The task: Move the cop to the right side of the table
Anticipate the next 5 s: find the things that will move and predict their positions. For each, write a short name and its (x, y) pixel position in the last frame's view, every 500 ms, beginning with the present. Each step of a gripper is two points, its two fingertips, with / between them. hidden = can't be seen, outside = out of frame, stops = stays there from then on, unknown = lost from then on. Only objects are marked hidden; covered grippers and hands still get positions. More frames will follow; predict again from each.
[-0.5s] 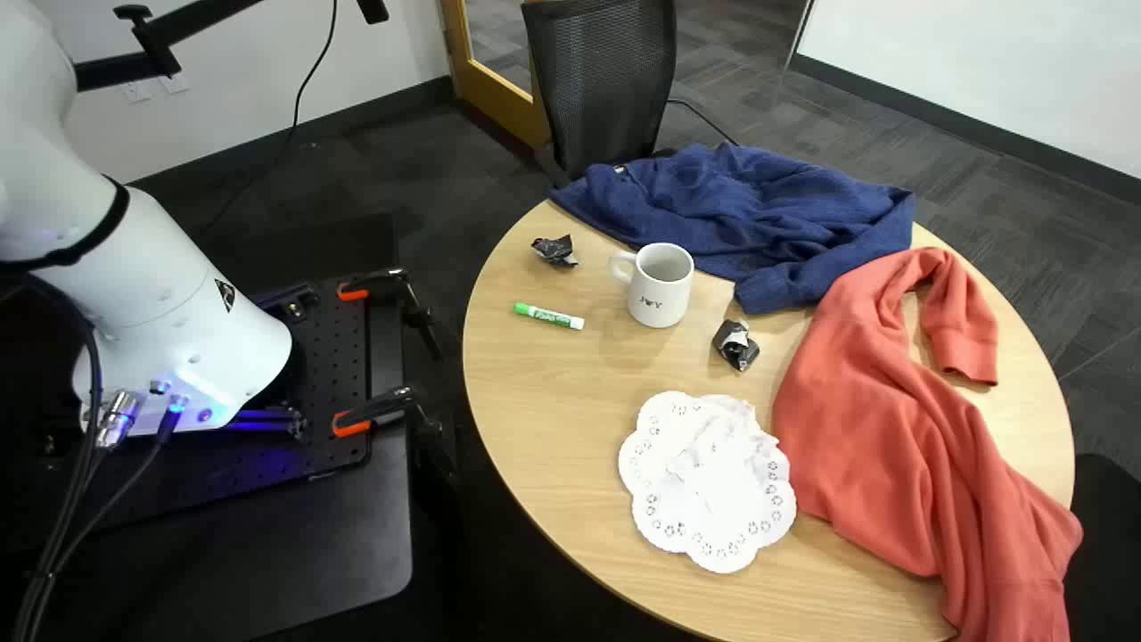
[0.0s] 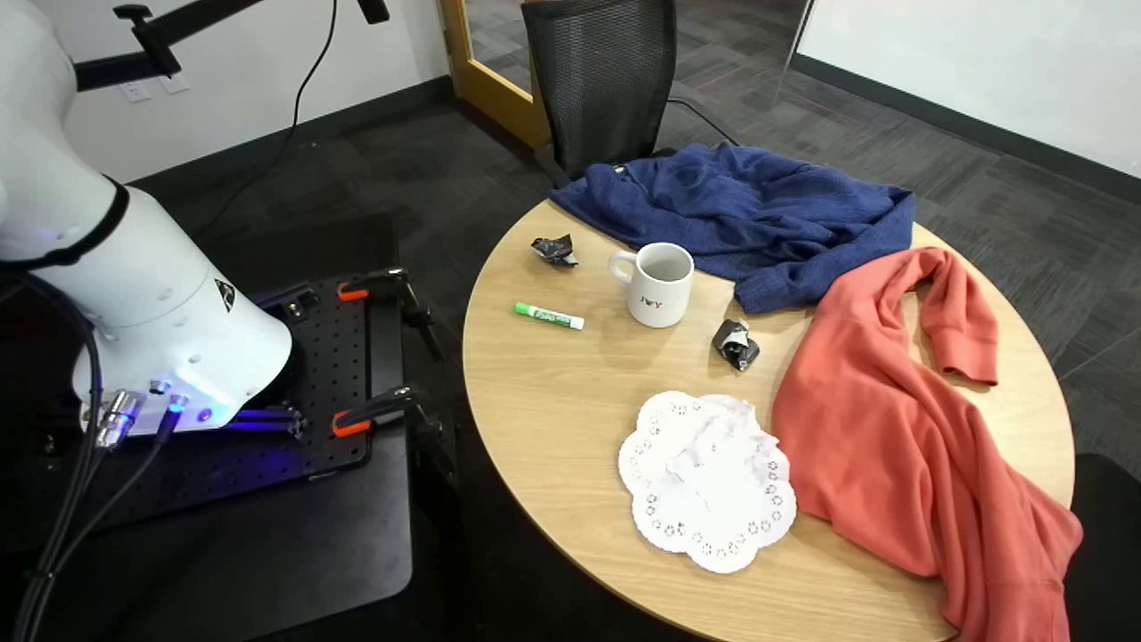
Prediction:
gripper: (385, 18)/outside (428, 25)/outside (517, 75)/(519, 42) (557, 124)/(560, 88) (563, 124)/(565, 89) (600, 151)/(605, 116) (631, 205)/(637, 168) (645, 245)/(652, 207) (648, 273)/(657, 236) (647, 297)/(659, 261) (645, 300)/(657, 265)

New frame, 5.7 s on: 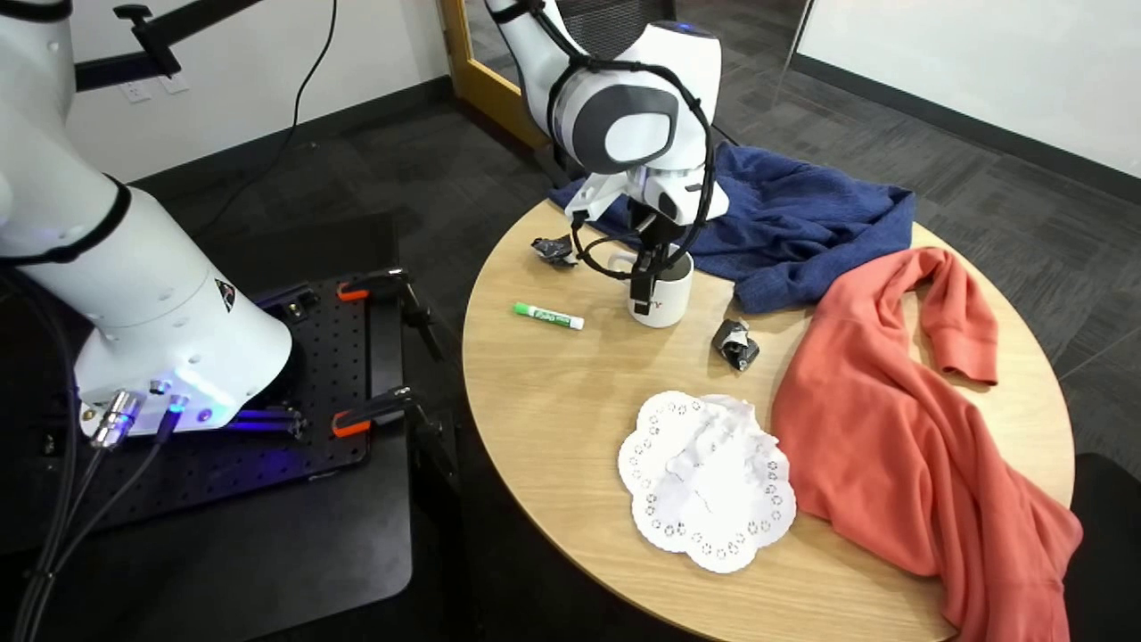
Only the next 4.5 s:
white mug: (656, 285) (652, 288) (652, 308) (643, 336) (625, 364) (605, 387) (593, 394) stops
gripper: (644, 311)/(653, 286) (651, 299)/(653, 294) (654, 305)/(655, 302) (641, 341)/(644, 338) (616, 367)/(619, 364) (592, 391)/(596, 388) (548, 415)/(571, 402) (543, 412)/(593, 381) (553, 380)/(605, 337) (556, 344)/(608, 296)

